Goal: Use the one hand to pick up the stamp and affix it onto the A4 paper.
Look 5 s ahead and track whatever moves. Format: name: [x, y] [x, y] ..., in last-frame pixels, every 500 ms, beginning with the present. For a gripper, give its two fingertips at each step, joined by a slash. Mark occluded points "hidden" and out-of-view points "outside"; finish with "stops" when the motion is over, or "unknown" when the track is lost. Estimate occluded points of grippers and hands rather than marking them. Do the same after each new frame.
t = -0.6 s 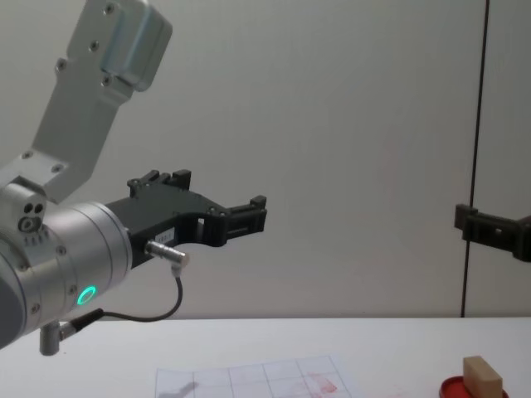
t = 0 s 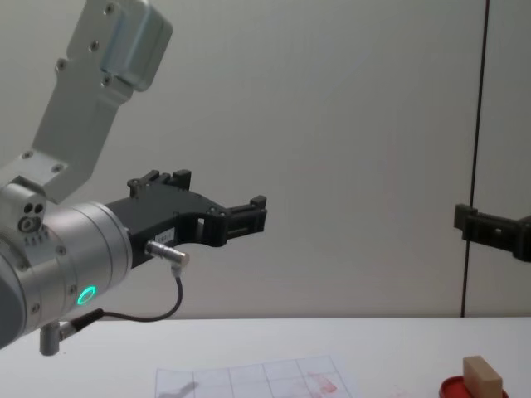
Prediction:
wooden stamp: [482, 380] [482, 380] [482, 380] [482, 380] [482, 380] [482, 380] [485, 381] [492, 385] [494, 375] [488, 343] [438, 267]
round red ink pad: [474, 395] [474, 395] [474, 395] [474, 395] [474, 395] [474, 395] [477, 395] [485, 396] stops
right gripper: [460, 217]/[529, 197] [457, 253]/[529, 234] [453, 290]/[529, 272] [449, 326]/[529, 309] [457, 346]/[524, 332] [464, 365]/[518, 355] [474, 380]/[513, 372] [487, 387]/[513, 381] [489, 382]/[513, 374] [485, 351]/[506, 342] [436, 270]/[458, 263]

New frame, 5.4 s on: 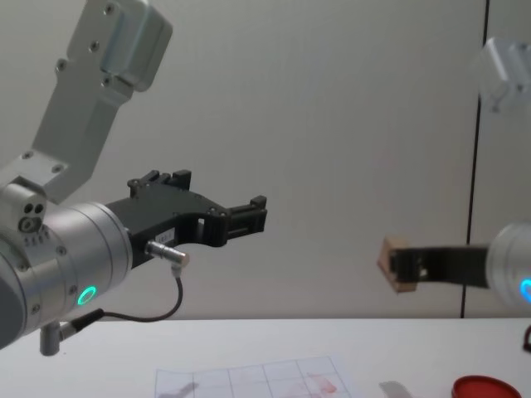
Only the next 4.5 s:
wooden stamp: [397, 265] [355, 341] [324, 388] [313, 396] [313, 396] [328, 373] [375, 342] [442, 357] [480, 371] [495, 381]
right gripper: [396, 265]/[414, 259] [351, 339]/[369, 333] [320, 386]/[337, 384] [309, 396]/[326, 396] [307, 396]/[326, 396] [320, 372]/[340, 369] [366, 339]/[385, 332] [434, 356]/[453, 349] [469, 365]/[502, 356] [480, 367]/[529, 357]

